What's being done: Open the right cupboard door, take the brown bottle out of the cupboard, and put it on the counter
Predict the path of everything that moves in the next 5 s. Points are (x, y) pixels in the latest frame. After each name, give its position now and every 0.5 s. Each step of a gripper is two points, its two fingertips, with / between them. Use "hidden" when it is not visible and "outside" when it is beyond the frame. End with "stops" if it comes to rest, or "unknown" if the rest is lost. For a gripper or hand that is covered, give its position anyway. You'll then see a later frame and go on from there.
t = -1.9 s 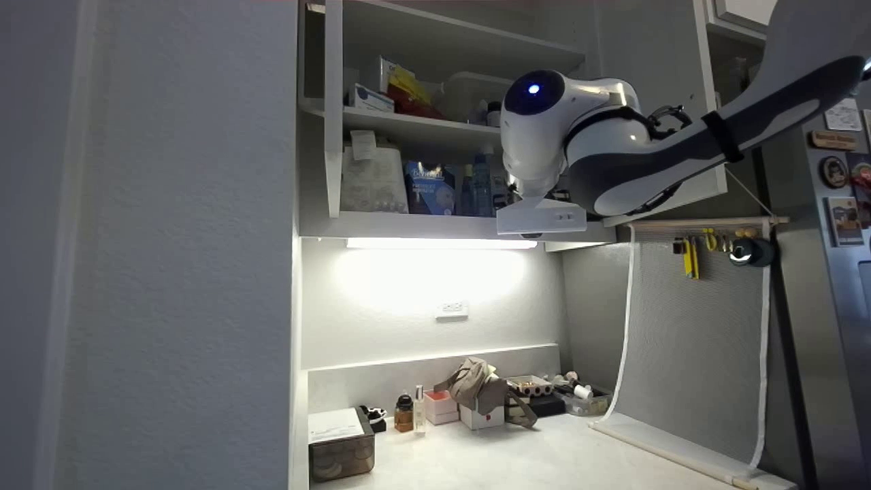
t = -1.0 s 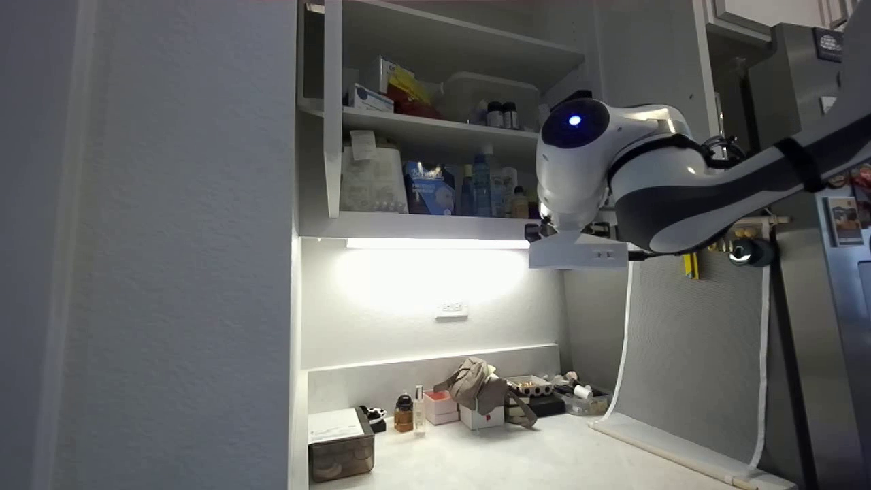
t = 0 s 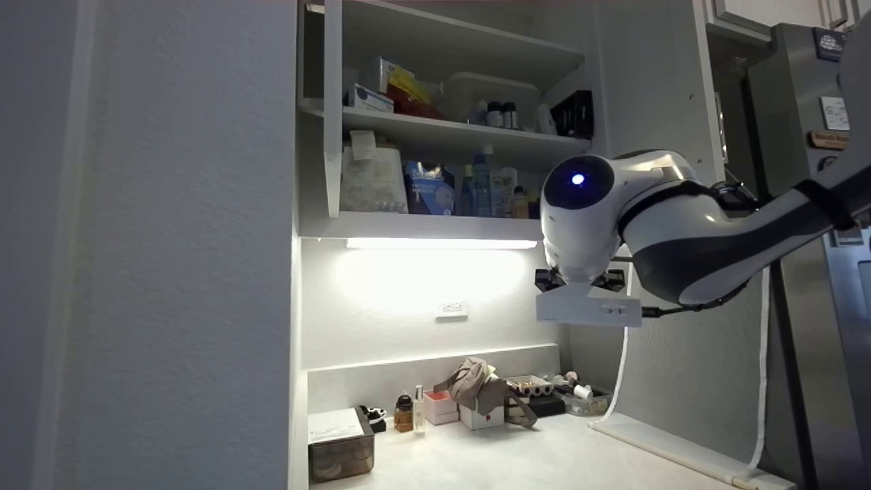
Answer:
gripper: (589, 299)/(562, 298) (587, 322)/(561, 322) (600, 350)/(573, 350) (600, 351)/(574, 351) (600, 356)/(574, 357) (608, 369)/(582, 369) (607, 385)/(580, 384) (600, 410)/(575, 409) (600, 430)/(575, 429) (601, 445)/(577, 445) (602, 454)/(578, 452)

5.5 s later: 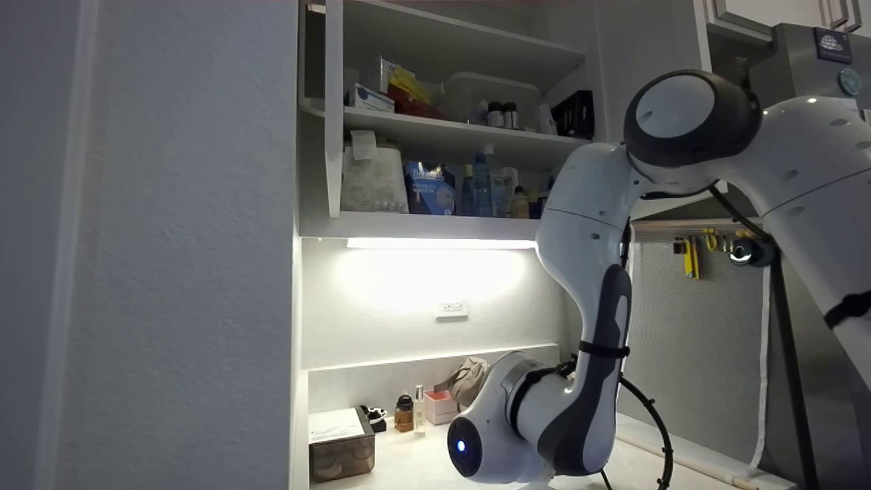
gripper: (601, 454)/(577, 452) (607, 454)/(566, 451) (607, 454)/(564, 450) (603, 449)/(560, 445) (590, 437)/(550, 432) (577, 427)/(538, 422) (568, 399)/(530, 399) (563, 362)/(526, 368) (565, 358)/(528, 367) (577, 330)/(539, 346) (615, 301)/(577, 321)

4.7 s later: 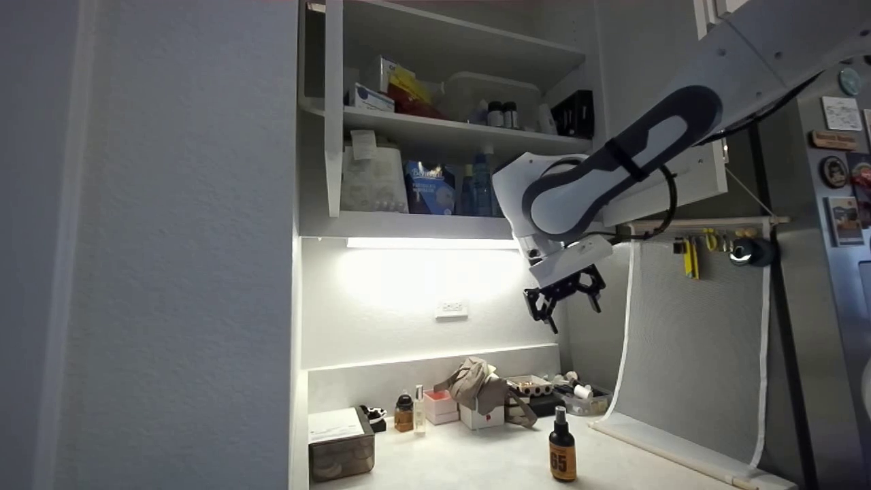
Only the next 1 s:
gripper: (594, 312)/(555, 331) (636, 295)/(600, 313) (689, 278)/(658, 292)

